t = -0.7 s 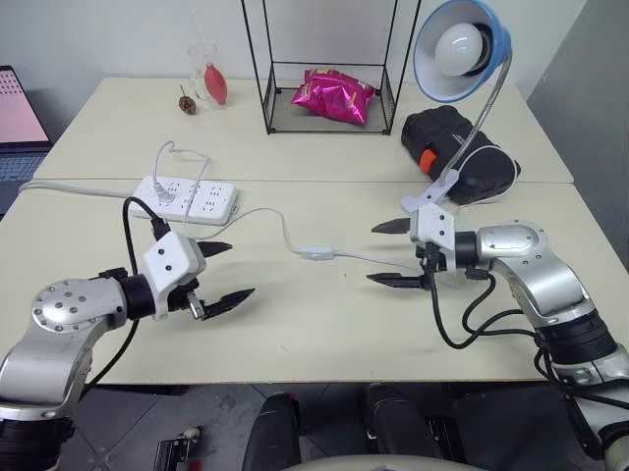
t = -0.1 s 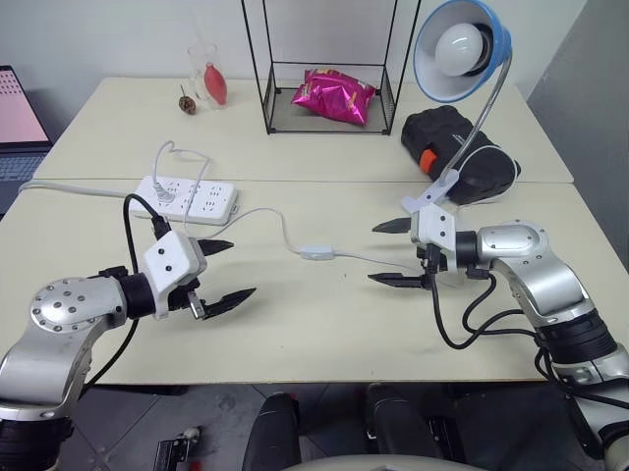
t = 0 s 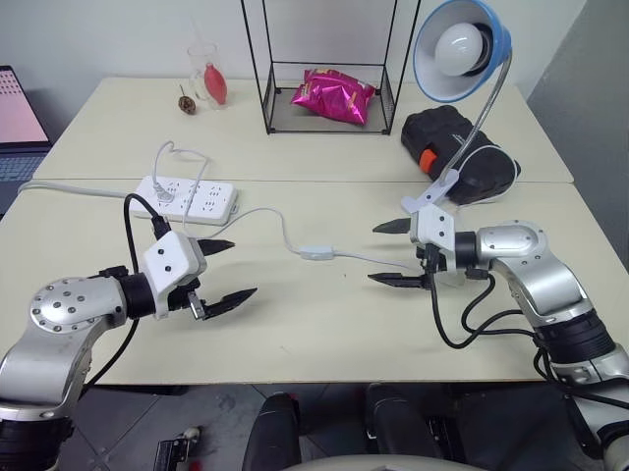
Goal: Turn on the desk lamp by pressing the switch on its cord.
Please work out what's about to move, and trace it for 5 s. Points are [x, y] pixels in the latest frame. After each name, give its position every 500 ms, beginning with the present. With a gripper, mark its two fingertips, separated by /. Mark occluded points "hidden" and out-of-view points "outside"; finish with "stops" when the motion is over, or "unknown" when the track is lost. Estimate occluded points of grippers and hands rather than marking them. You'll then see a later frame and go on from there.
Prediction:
left gripper: [235, 245]/[258, 287] [236, 247]/[257, 291] [238, 249]/[257, 295] [241, 252]/[258, 298] [258, 242]/[275, 288] [286, 230]/[299, 275] [299, 236]/[307, 269] [307, 246]/[311, 260] [309, 248]/[312, 265] [302, 239]/[307, 279] [274, 244]/[282, 293]
right gripper: [372, 231]/[368, 276] [353, 232]/[348, 273] [334, 232]/[329, 270] [326, 239]/[322, 267] [326, 246]/[324, 259] [323, 246]/[321, 259] [320, 246]/[318, 258] [322, 247]/[320, 259] [322, 249]/[321, 261] [320, 249]/[318, 261] [327, 245]/[326, 261]

